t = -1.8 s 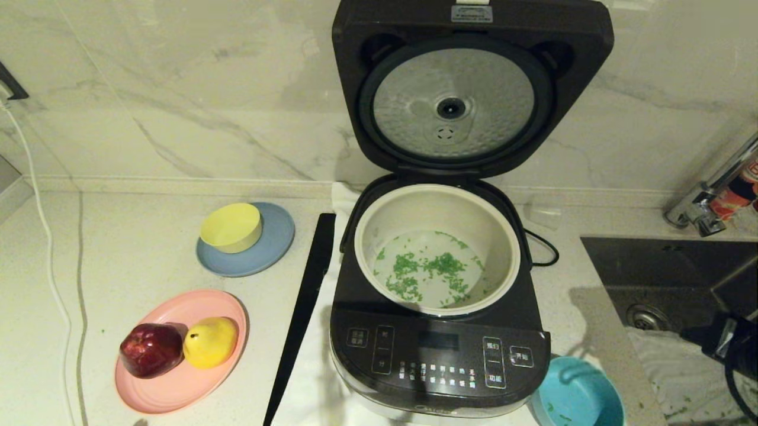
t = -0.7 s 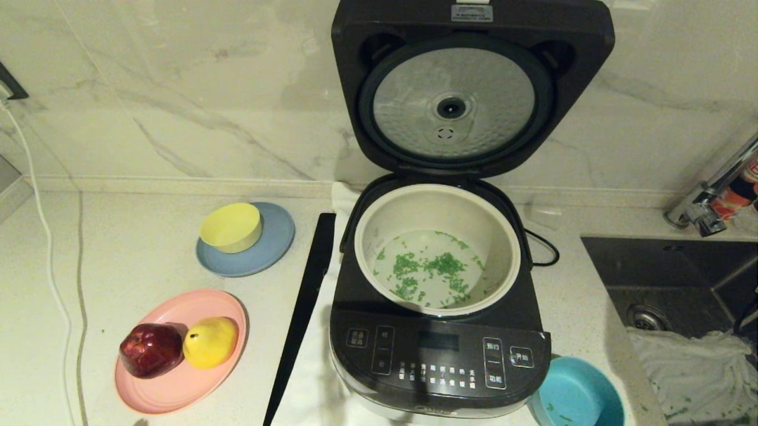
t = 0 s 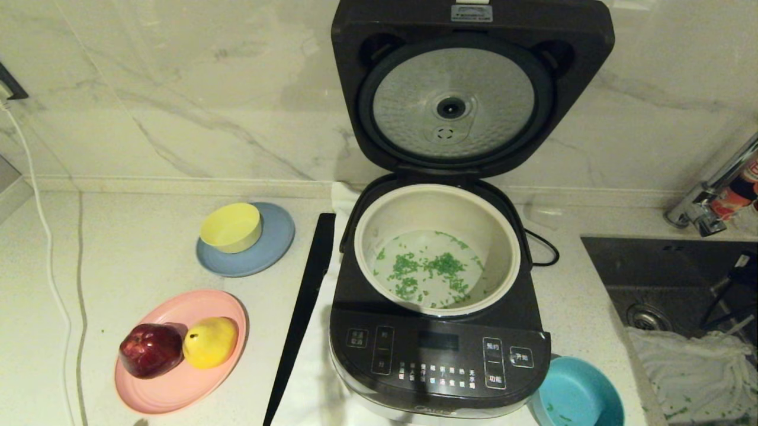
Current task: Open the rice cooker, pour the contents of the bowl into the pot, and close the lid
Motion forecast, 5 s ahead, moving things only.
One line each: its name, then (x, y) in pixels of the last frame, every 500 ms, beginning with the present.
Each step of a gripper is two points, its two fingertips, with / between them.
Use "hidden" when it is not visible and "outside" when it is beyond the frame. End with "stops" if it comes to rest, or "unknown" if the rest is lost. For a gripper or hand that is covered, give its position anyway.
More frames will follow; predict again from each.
robot's right gripper: outside (756, 263)/(757, 263) (740, 248)/(741, 249) (732, 237)/(733, 238) (728, 227)/(729, 227) (721, 223)/(722, 223) (715, 218)/(716, 218) (708, 213)/(709, 213) (717, 211)/(718, 212) (729, 177)/(731, 177) (709, 111)/(710, 112)

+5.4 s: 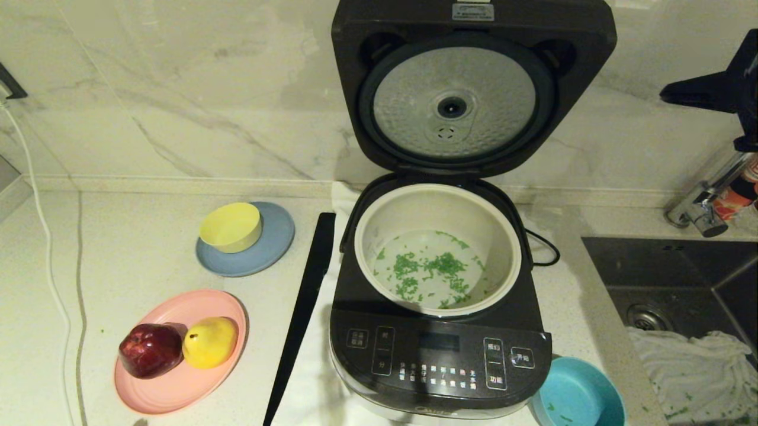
black rice cooker lid: (467, 80) (467, 80) (467, 80) (467, 80) (468, 80) (469, 87) (468, 102) (460, 146) (447, 209) (440, 247) (439, 250)
robot's right gripper: (662, 94)/(662, 95) (635, 47)/(635, 48) (612, 27)/(612, 29) (578, 35)/(578, 36) (550, 44)/(550, 45) (544, 43)/(544, 44) (539, 74)/(539, 75) (548, 133)/(547, 134) (535, 248)/(535, 248) (518, 283)/(518, 284) (506, 304)/(506, 304)

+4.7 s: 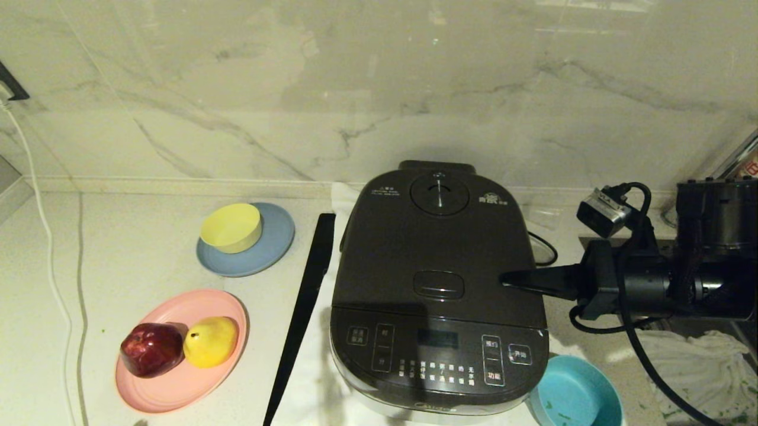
robot's right gripper: (508, 297)/(508, 298) (517, 293)/(517, 293) (569, 222)/(569, 223) (560, 350)/(560, 350) (548, 400)/(549, 400) (536, 393)/(537, 393) (534, 380)/(535, 380) (531, 363)/(531, 363) (527, 352)/(528, 352) (524, 336)/(524, 336) (531, 330)/(532, 330)

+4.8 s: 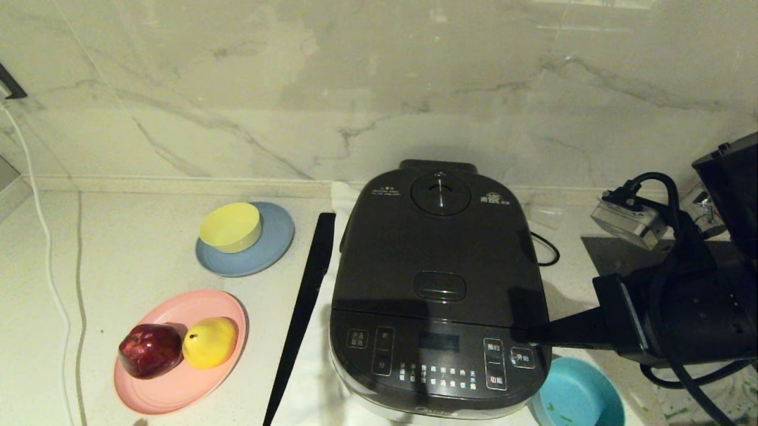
robot's right gripper: (527, 336)/(527, 337) (538, 332)/(539, 332) (534, 342)/(535, 343) (526, 346)/(527, 346) (521, 344)/(522, 345) (516, 349)/(517, 350) (517, 358)/(518, 358) stops

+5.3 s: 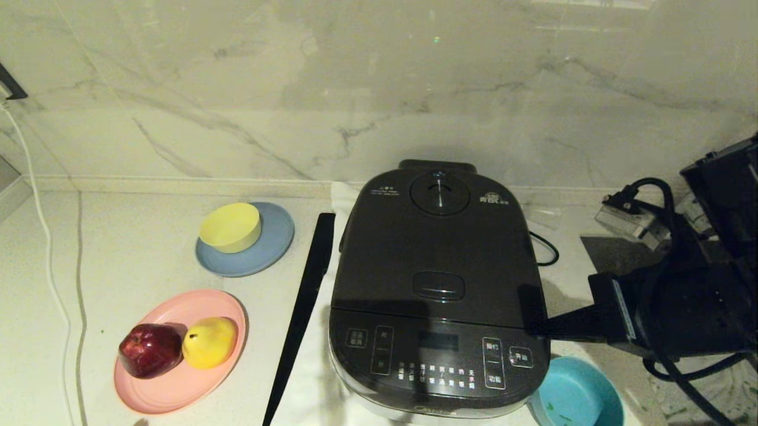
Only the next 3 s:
robot's right gripper: (533, 332)/(534, 332) (588, 281)/(589, 281) (729, 224)/(730, 224) outside outside outside outside

